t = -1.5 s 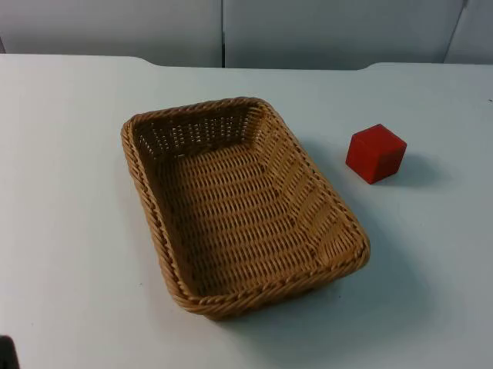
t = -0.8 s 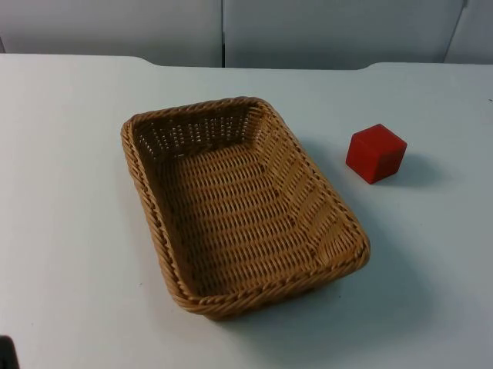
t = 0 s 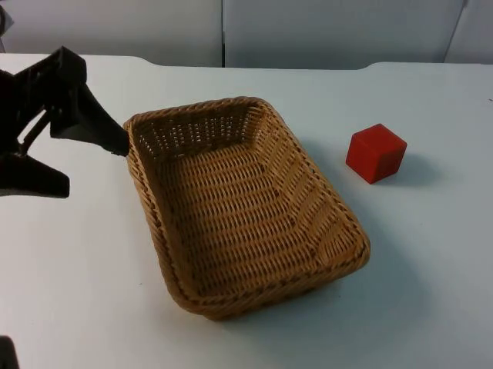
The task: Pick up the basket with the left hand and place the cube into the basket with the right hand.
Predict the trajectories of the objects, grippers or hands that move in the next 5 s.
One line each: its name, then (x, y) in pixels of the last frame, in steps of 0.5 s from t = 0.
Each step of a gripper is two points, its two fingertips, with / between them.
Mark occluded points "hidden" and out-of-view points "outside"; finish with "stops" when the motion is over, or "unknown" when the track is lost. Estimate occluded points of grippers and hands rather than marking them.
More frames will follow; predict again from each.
brown wicker basket: (241, 208) (241, 208) (241, 208) (234, 214) (235, 188) (222, 153) (223, 141) (228, 135) (232, 130) stops
robot's left gripper: (73, 190)/(122, 155) (89, 206)/(136, 174) (144, 220)/(188, 195) (154, 204)/(165, 198) (163, 161)/(172, 157) (140, 130)/(148, 123) (149, 115)/(156, 107) stops

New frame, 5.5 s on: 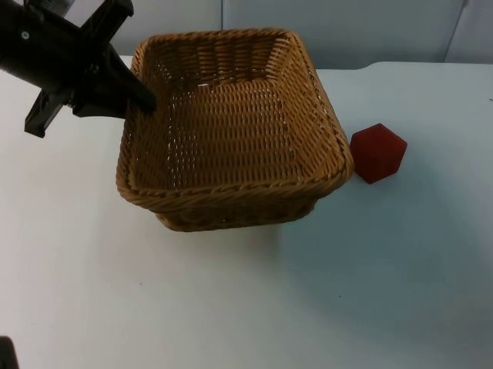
robot's right gripper: outside outside outside outside outside outside outside outside (433, 161)/(477, 143) (404, 87)/(458, 64) (378, 97)/(430, 76)

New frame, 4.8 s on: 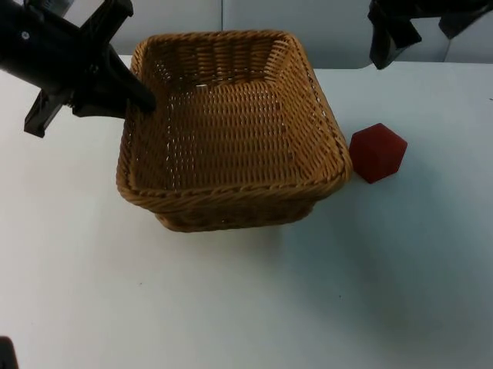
red cube: (376, 154) (376, 154) (376, 154) (375, 152) (378, 142) hidden hidden hidden (216, 20) (219, 101) (216, 121)
robot's right gripper: (385, 62)/(439, 39) (369, 137)/(419, 117) (364, 151)/(414, 135) (358, 170)/(404, 156) (365, 162)/(397, 153) (382, 39)/(418, 29) outside outside (208, 10)/(244, 28) (220, 35)/(271, 53) outside

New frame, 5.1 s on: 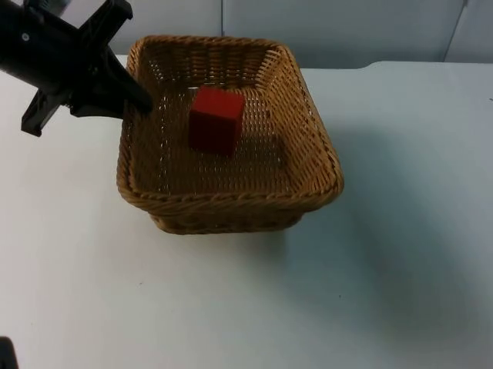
brown wicker basket: (227, 135) (227, 135) (227, 135) (236, 121) (249, 168) (231, 187) (235, 178) stops
red cube: (216, 121) (216, 121) (216, 121) (221, 106) (240, 152) (226, 174) (245, 167) (246, 165) stops
robot's left gripper: (145, 114)/(152, 107) (145, 114)/(152, 107) (145, 114)/(152, 106) (150, 99)/(156, 90) (170, 152)/(176, 144) (152, 176)/(170, 158) (170, 74)/(184, 57) outside outside stops

